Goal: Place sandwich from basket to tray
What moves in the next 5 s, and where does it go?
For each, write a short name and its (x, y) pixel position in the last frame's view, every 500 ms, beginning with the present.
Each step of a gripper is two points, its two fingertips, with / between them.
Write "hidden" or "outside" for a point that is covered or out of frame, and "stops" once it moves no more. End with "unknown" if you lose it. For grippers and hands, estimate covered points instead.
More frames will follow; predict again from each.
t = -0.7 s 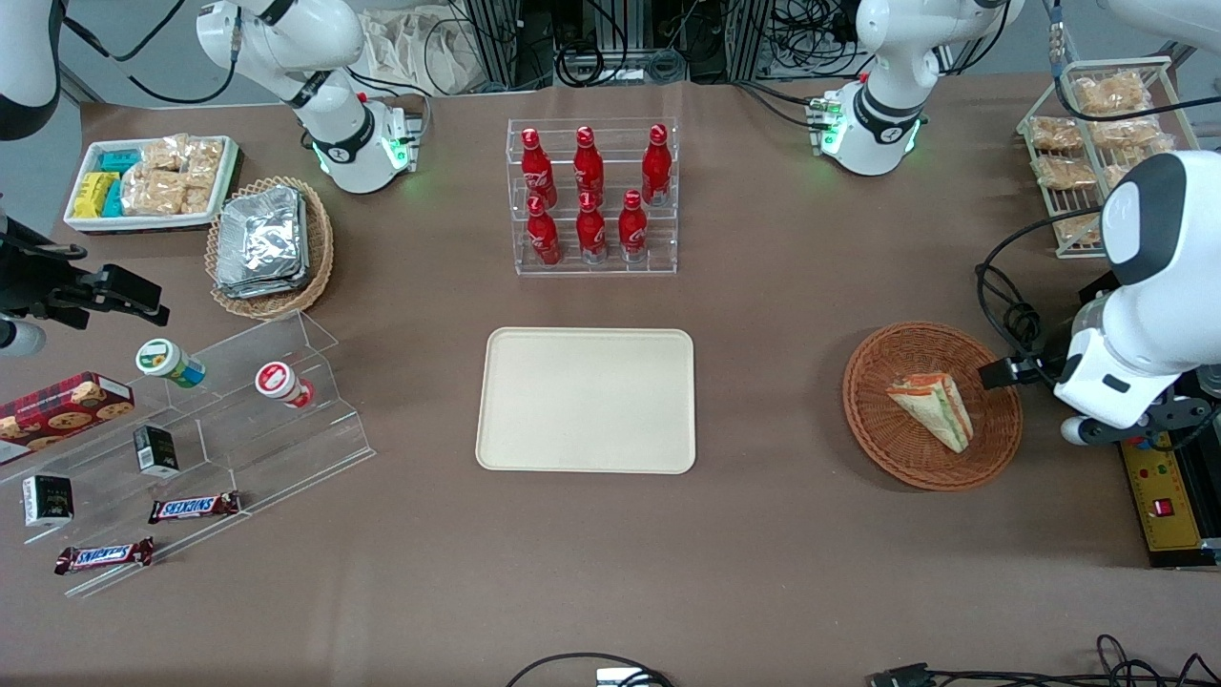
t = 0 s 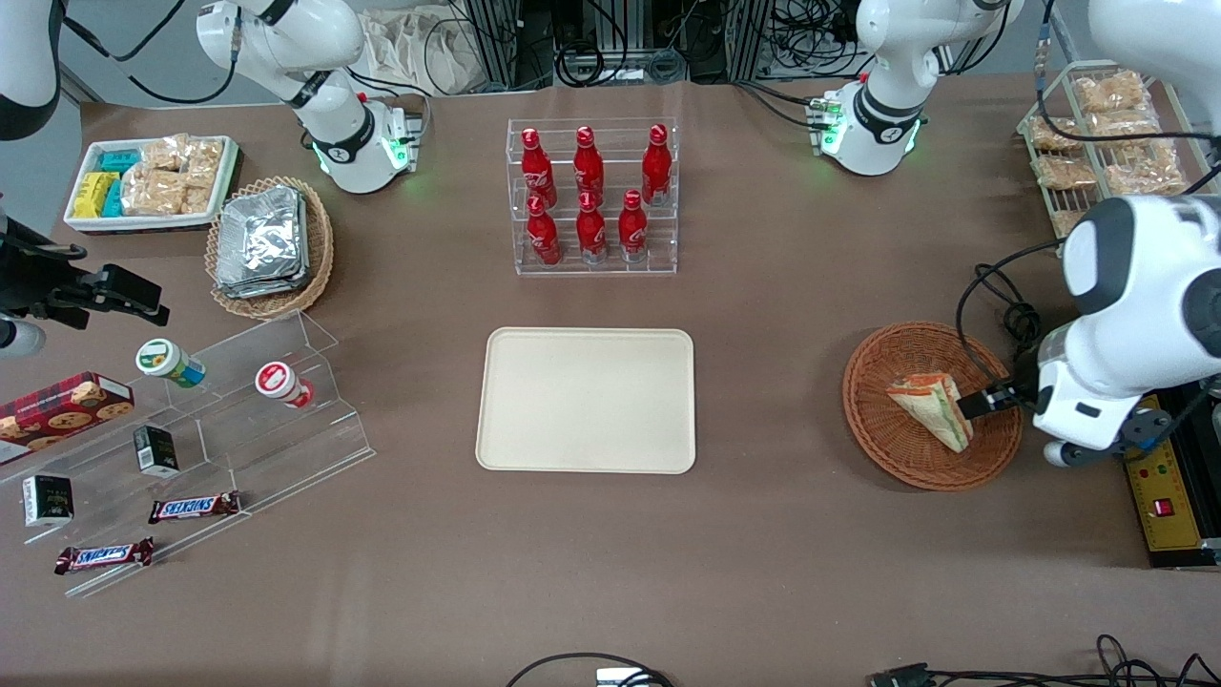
triangular sandwich: (933, 408) (933, 408) (933, 408) (946, 405) (882, 387) (769, 375) (682, 382) hidden hidden (660, 410) (660, 410)
gripper: (967, 408)/(1024, 385) (928, 419)/(966, 384) (929, 418)/(964, 384) (940, 413)/(954, 399) (929, 397)/(943, 388) (763, 383)/(773, 382) (673, 382)/(683, 383) (668, 396)/(676, 397) (656, 401)/(674, 403) (643, 411)/(696, 415) (730, 390)/(788, 391)

